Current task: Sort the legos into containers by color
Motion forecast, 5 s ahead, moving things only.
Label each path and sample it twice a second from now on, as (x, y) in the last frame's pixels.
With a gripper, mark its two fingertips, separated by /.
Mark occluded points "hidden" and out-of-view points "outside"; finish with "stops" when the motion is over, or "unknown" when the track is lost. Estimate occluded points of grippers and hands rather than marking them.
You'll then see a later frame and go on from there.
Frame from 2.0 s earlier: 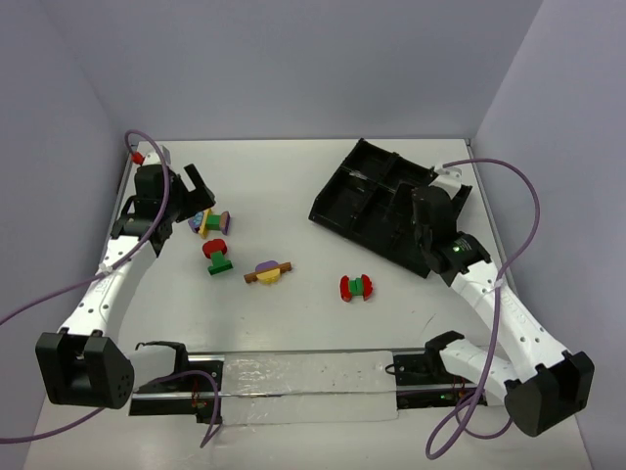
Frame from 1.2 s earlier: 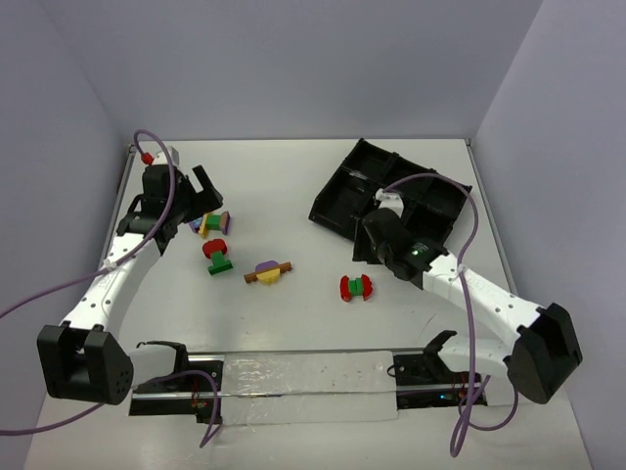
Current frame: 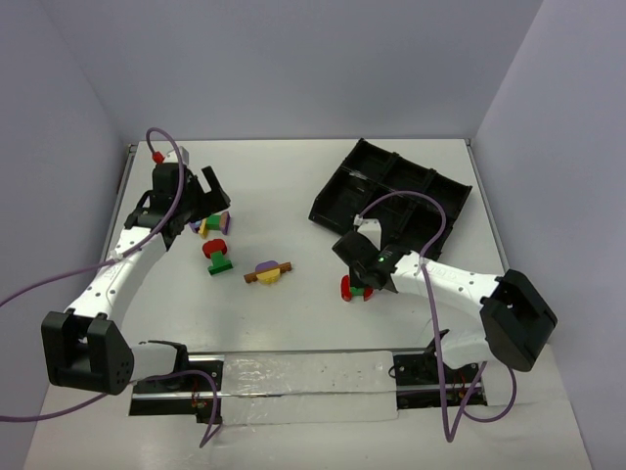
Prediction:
red curved lego: (367, 287) (367, 287) (372, 288) (374, 287) (374, 287) (374, 287) (374, 287) (374, 287) (374, 287) (377, 268) (422, 240)
red curved lego: (345, 288) (345, 288) (340, 284) (323, 264) (312, 254) (303, 257) (304, 263) (312, 270) stops
green lego brick: (359, 287) (359, 288) (357, 285) (342, 267) hidden (313, 257) (318, 261) (325, 268) stops
green lego brick: (352, 287) (352, 288) (349, 285) (335, 268) hidden (307, 258) (312, 263) (318, 269) stops
robot's left gripper: (199, 210)/(228, 198) (200, 210)/(229, 199) (209, 212)/(237, 200) (268, 242)/(291, 232) (286, 252)/(303, 241) (268, 244)/(290, 232) (254, 239)/(279, 228) stops
robot's right gripper: (357, 278)/(364, 278) (356, 281)/(366, 281) (358, 280)/(358, 280) (339, 258)/(339, 258) (330, 251)/(330, 251) (321, 254)/(321, 254) (314, 252)/(330, 249) (364, 258)/(391, 261) (369, 285)/(390, 288) (370, 256)/(378, 258) (421, 231)/(428, 234)

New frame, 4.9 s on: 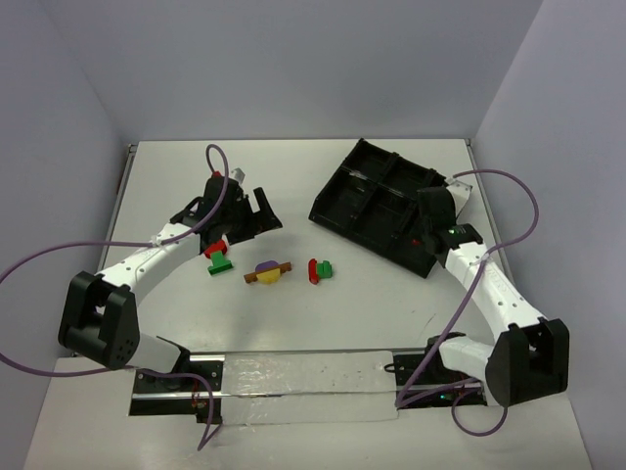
red curved lego: (313, 271) (313, 271) (313, 271) (313, 271) (312, 269) (308, 253) (309, 254) (309, 253) (308, 251) (300, 249) (292, 247)
green lego brick: (327, 269) (327, 269) (327, 269) (327, 269) (327, 267) (325, 252) (326, 253) (326, 252) (327, 248) (334, 235) (340, 221)
green lego brick: (320, 270) (320, 270) (320, 270) (320, 270) (320, 268) (318, 253) (319, 254) (319, 253) (317, 251) (309, 248) (301, 245)
robot's left gripper: (255, 235)/(281, 225) (254, 235)/(280, 224) (252, 232)/(279, 222) (252, 232)/(279, 222) (255, 233)/(281, 223) (285, 250)/(305, 240) (294, 259)/(313, 248) (308, 255)/(320, 249) (312, 253)/(318, 249) (298, 249)/(304, 245) (286, 245)/(294, 241)
robot's right gripper: (420, 230)/(428, 234) (411, 219)/(431, 228) (329, 255)/(353, 253) (318, 268)/(337, 266) (324, 264)/(330, 264) (324, 250)/(327, 250) (325, 250)/(328, 250) (324, 248)/(328, 248) (326, 247)/(329, 247) (331, 240)/(333, 240) (347, 197)/(350, 197)

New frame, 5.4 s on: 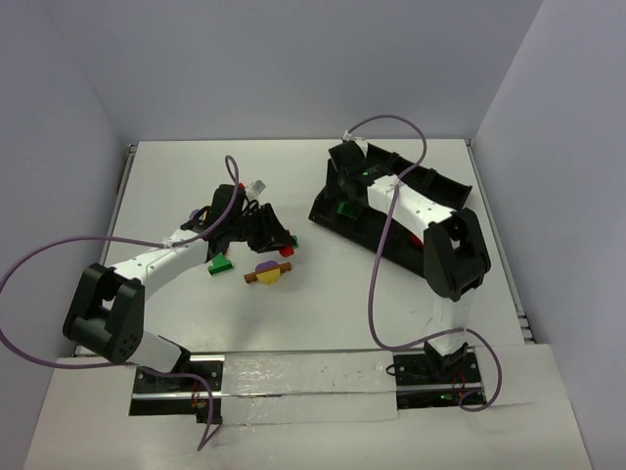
red curved lego: (285, 245) (281, 235) (286, 228) stops
green lego brick: (293, 242) (290, 234) (295, 227) stops
robot's left gripper: (288, 245)/(295, 241) (285, 236)/(290, 233) (293, 229)/(295, 227) (294, 229)/(296, 224) (294, 231)/(295, 226) (292, 232)/(294, 228) (292, 233)/(293, 230) (291, 235)/(293, 232) (288, 239)/(294, 232) (288, 239)/(293, 232) (285, 233)/(288, 229)
robot's right gripper: (333, 193)/(352, 195) (331, 213)/(351, 205) (312, 221)/(328, 208) (315, 255)/(324, 233) (299, 242)/(305, 218) (292, 240)/(296, 217) (290, 239)/(291, 224) stops

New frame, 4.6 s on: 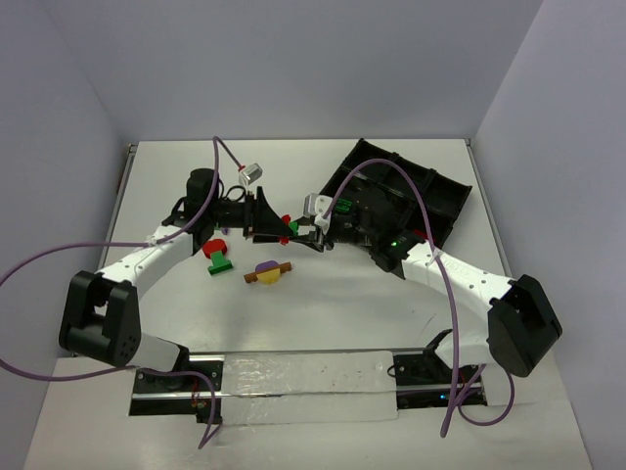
red curved lego: (285, 229) (285, 230) (284, 231) (273, 225) (266, 219) (259, 219) (259, 214) (267, 207) (289, 211) (302, 214) (303, 214)
green lego brick: (293, 229) (293, 229) (293, 231) (305, 231) (318, 205) hidden hidden (353, 199) hidden hidden hidden
robot's left gripper: (288, 238)/(293, 232) (285, 234)/(288, 230) (284, 234)/(286, 231) (270, 226)/(272, 223) (266, 225)/(269, 222) (256, 224)/(262, 220) (256, 220)/(263, 217) (264, 212)/(272, 209) (297, 214)/(305, 213) stops
robot's right gripper: (290, 237)/(292, 224) (290, 237)/(292, 224) (290, 237)/(292, 224) (304, 239)/(307, 227) (318, 214)/(326, 206) (338, 197)/(349, 196) (343, 186)/(354, 187) (339, 187)/(361, 188) (346, 179)/(371, 182) (314, 200)/(332, 209) (301, 205)/(317, 214)

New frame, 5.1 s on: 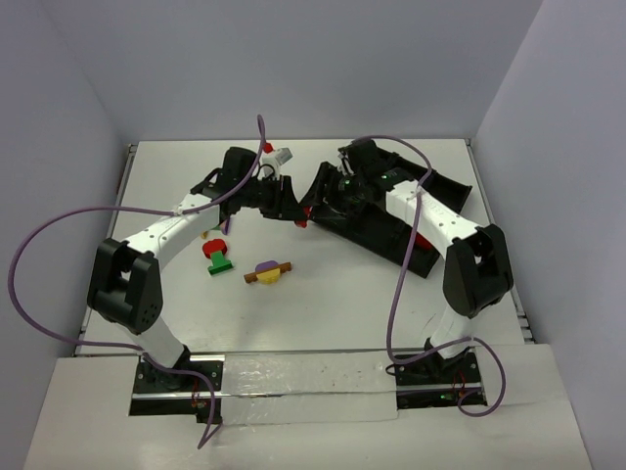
red curved lego: (423, 239) (423, 239) (423, 239) (423, 239) (421, 245) (418, 256) (419, 256) (419, 256) (419, 256) (419, 256) hidden
red curved lego: (303, 214) (310, 215) (340, 205) (407, 223) (422, 234) (426, 230) (426, 228) hidden hidden hidden (426, 228)
robot's left gripper: (301, 216)/(307, 217) (300, 218)/(307, 219) (289, 216)/(310, 219) (253, 218)/(279, 218) (240, 238)/(268, 236) (236, 245)/(264, 243) (239, 252)/(269, 253) (243, 268)/(271, 267) (264, 279)/(291, 278) (259, 272)/(289, 273) (229, 248)/(257, 238)
robot's right gripper: (299, 206)/(315, 215) (303, 207)/(306, 209) (328, 194)/(332, 196) (423, 218)/(427, 221) (427, 225)/(431, 228) (421, 217)/(435, 226) (376, 202)/(398, 208) (356, 210)/(379, 214) (355, 211)/(378, 215) (340, 219)/(364, 223) (292, 260)/(315, 260)

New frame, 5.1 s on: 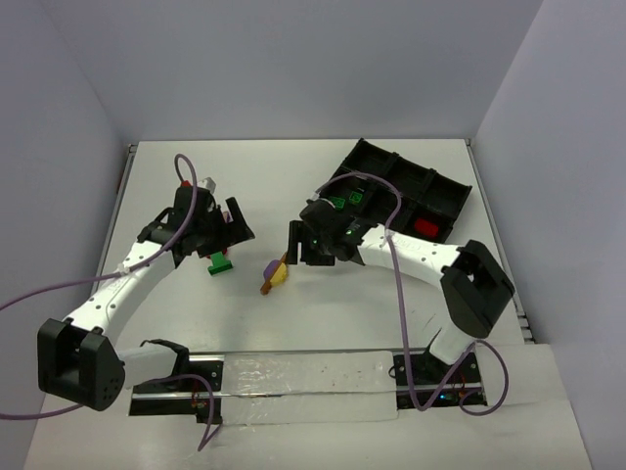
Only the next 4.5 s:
purple, brown and yellow lego stack: (276, 273) (276, 273) (277, 273) (280, 268) (278, 254) (276, 247) (274, 244) (270, 243) (268, 243) (265, 241)
robot's left gripper: (225, 246)/(253, 235) (225, 247)/(253, 235) (224, 246)/(252, 235) (223, 247)/(251, 237) (247, 256)/(270, 247) (255, 255)/(275, 245) (263, 247)/(276, 238) (269, 245)/(277, 239) (268, 242)/(273, 238) (267, 242)/(271, 238)
robot's right gripper: (287, 261)/(310, 262) (279, 260)/(297, 264) (278, 253)/(290, 257) (282, 254)/(286, 255) (278, 232)/(282, 234) (276, 226)/(280, 227) (274, 221)/(278, 222) (269, 220)/(273, 221) (268, 220)/(272, 222) (264, 217)/(277, 222)

